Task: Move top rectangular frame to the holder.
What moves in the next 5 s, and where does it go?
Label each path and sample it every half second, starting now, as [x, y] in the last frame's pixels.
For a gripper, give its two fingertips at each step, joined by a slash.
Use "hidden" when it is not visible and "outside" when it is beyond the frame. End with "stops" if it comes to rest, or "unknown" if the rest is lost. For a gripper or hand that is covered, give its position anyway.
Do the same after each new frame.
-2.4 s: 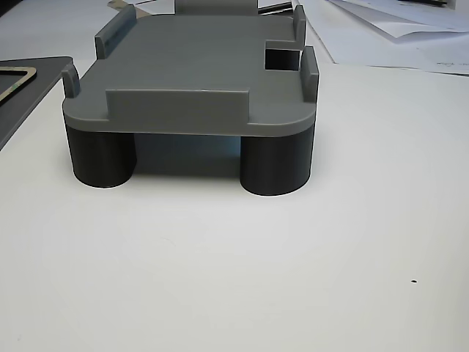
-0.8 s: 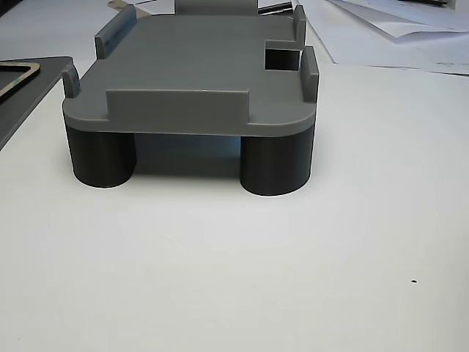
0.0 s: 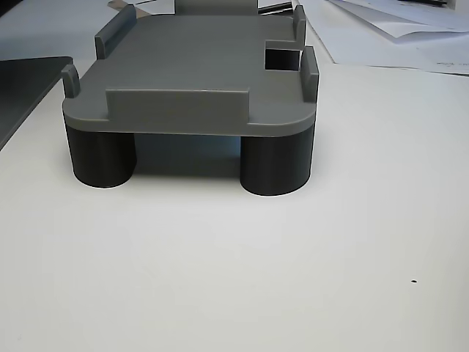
black rectangular frame with beige tape: hidden hidden hidden [117, 1] [148, 6] [179, 12] [203, 17] [198, 22] [194, 27] [194, 30] [195, 33]
black robot gripper: outside outside outside outside outside outside [89, 43]/[107, 39] [86, 49]/[105, 45] [83, 55]/[102, 52] [83, 57]/[102, 54] [83, 59]/[103, 55]

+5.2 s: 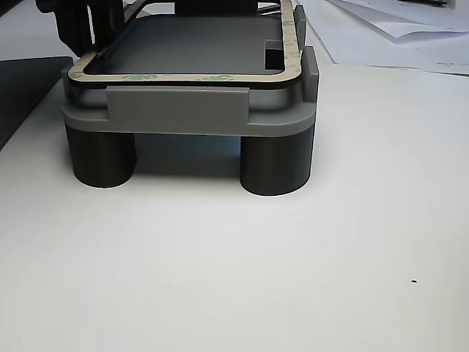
black rectangular frame with beige tape: [195, 34] [195, 33] [194, 31] [195, 43] [196, 54] stops
black robot gripper: [84, 59]/[103, 55] [67, 59]/[103, 56] [51, 59]/[103, 57] [61, 48]/[122, 44] [78, 37]/[141, 31] outside outside outside outside outside outside

